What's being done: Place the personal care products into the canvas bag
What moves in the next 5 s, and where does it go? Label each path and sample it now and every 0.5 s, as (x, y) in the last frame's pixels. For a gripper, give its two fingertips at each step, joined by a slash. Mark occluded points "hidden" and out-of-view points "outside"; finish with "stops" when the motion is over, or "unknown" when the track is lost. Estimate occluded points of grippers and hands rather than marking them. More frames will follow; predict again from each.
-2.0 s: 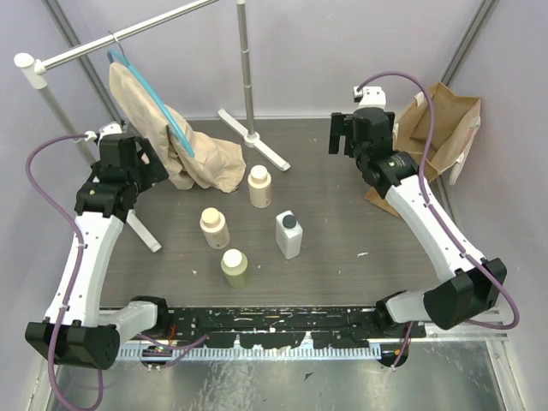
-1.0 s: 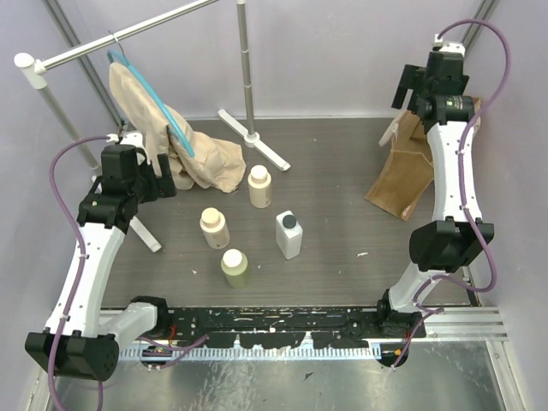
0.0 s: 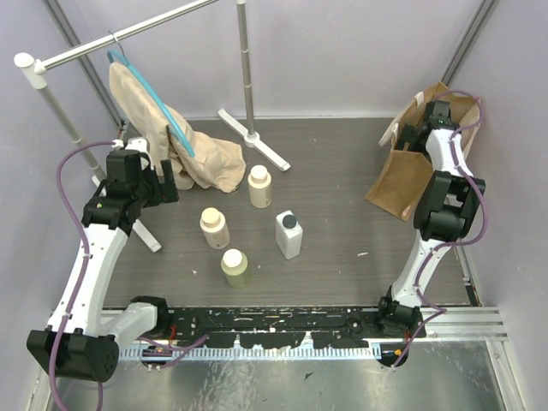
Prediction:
brown canvas bag: (425, 152) (398, 157) (345, 177) (342, 185) stops
robot's left gripper: (143, 194)/(175, 189) (144, 195)/(176, 191) (143, 195)/(175, 191) (145, 196)/(177, 192) (148, 196)/(179, 193) (145, 198)/(177, 195) (144, 200)/(176, 197) (145, 203)/(177, 200) stops
robot's right gripper: (397, 161)/(424, 170) (362, 183)/(390, 187) (315, 218)/(344, 215) (323, 214)/(354, 209) (318, 152)/(355, 147) (270, 151)/(300, 139) (251, 168)/(277, 156) (248, 190)/(272, 177) (250, 194)/(273, 180) (247, 196)/(270, 181) (252, 198)/(274, 182)

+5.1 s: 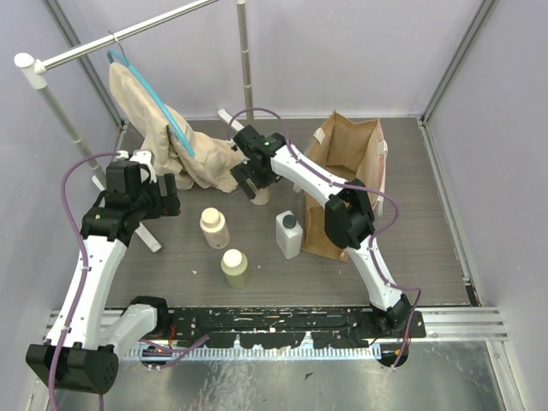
beige bottle with cream cap: (259, 184) (259, 184) (259, 184) (259, 184) (259, 184) (259, 183) (259, 171) (290, 132) (337, 132) (342, 170) (337, 172)
robot's right gripper: (252, 198)/(274, 182) (252, 196)/(274, 180) (247, 188)/(270, 172) (246, 190)/(269, 174) (247, 192)/(269, 177) (249, 189)/(267, 177) (248, 175)/(267, 163) (288, 108)/(315, 101) (327, 134)/(354, 131) (333, 168)/(357, 166) (328, 170)/(351, 167)

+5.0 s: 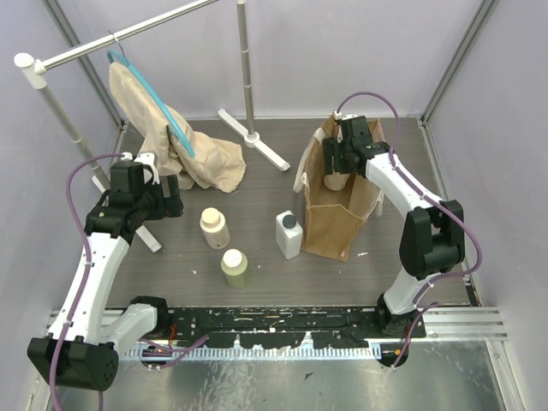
white bottle with dark cap: (289, 235) (289, 235) (289, 235) (289, 235) (289, 235) (289, 235) (288, 235) (288, 235) (284, 231) (281, 165) (313, 139)
robot's left gripper: (150, 207)/(181, 204) (150, 208)/(181, 204) (150, 208)/(181, 204) (150, 208)/(181, 204) (145, 209)/(177, 205) (145, 214)/(177, 211) (145, 214)/(176, 211) (146, 218)/(178, 214) stops
robot's right gripper: (329, 169)/(351, 167) (326, 166)/(348, 163) (327, 162)/(353, 158) (316, 134)/(349, 125) (261, 173)/(289, 153) (259, 221)/(282, 199) (272, 236)/(294, 215) (279, 242)/(297, 228) (280, 237)/(293, 226) (260, 165)/(276, 155) (338, 118)/(358, 113)

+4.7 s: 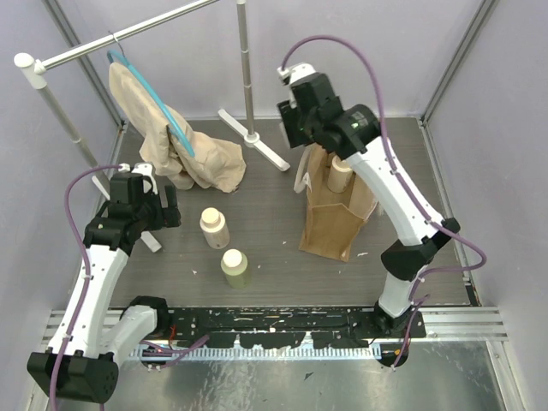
white bottle with dark cap: (294, 130) (330, 146) (359, 161) (358, 176) (352, 184) stops
robot's right gripper: (292, 134)/(310, 126) (358, 122)/(380, 119) (351, 161)/(370, 159) (351, 174)/(368, 173) (344, 186)/(360, 184) (342, 189)/(362, 187) (343, 156)/(374, 152) (279, 152)/(312, 135) (234, 248)/(253, 219) (223, 270)/(240, 241) (227, 278)/(243, 250)

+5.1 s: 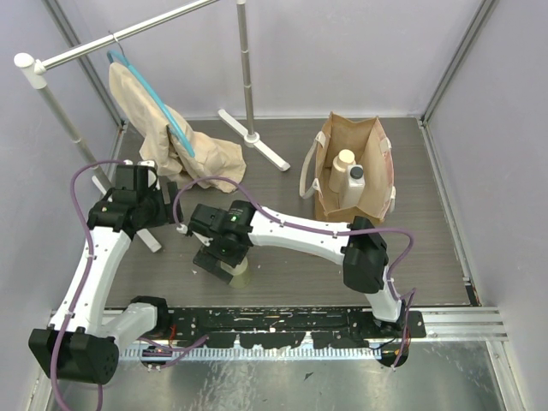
green bottle with cream cap: (235, 268) (235, 268) (235, 268) (251, 224) (280, 156) (331, 135) (343, 161) (338, 180) (335, 183) (335, 188) (335, 192)
robot's right gripper: (227, 278)/(243, 250) (233, 282)/(247, 257) (233, 280)/(246, 258) (247, 244)/(265, 227) (273, 158)/(298, 147) (325, 132)/(354, 127) (332, 165)/(359, 161) (329, 184)/(355, 181) (325, 183)/(349, 179) (325, 194)/(348, 190) (323, 200)/(346, 196)

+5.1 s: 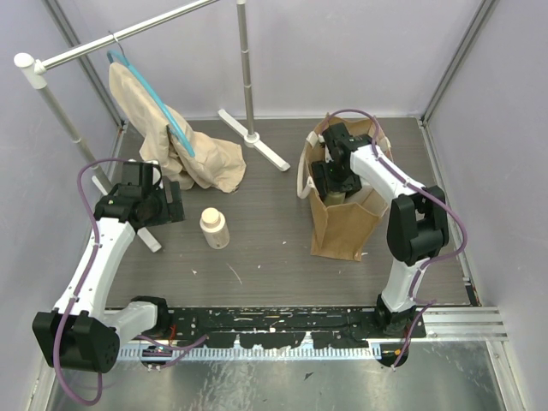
beige bottle with cream cap: (214, 228) (214, 228) (214, 228) (214, 228) (214, 228) (214, 228) (215, 228) (220, 233) (234, 222) (248, 204) (255, 197)
robot's left gripper: (151, 221)/(182, 215) (152, 219)/(183, 214) (164, 207)/(195, 205) (189, 222)/(219, 223) (196, 220)/(224, 222) (200, 225)/(229, 227) (206, 225)/(228, 226) (206, 230)/(228, 232) (222, 211)/(245, 217) (233, 192)/(256, 200) (242, 181)/(265, 191)
robot's right gripper: (323, 200)/(346, 196) (321, 170)/(351, 166) (323, 144)/(356, 141) (324, 145)/(356, 141) (326, 147)/(359, 143) (326, 151)/(359, 147) (326, 151)/(359, 147) (327, 156)/(360, 151) (334, 193)/(366, 186) (318, 224)/(348, 217) (309, 229)/(338, 224)

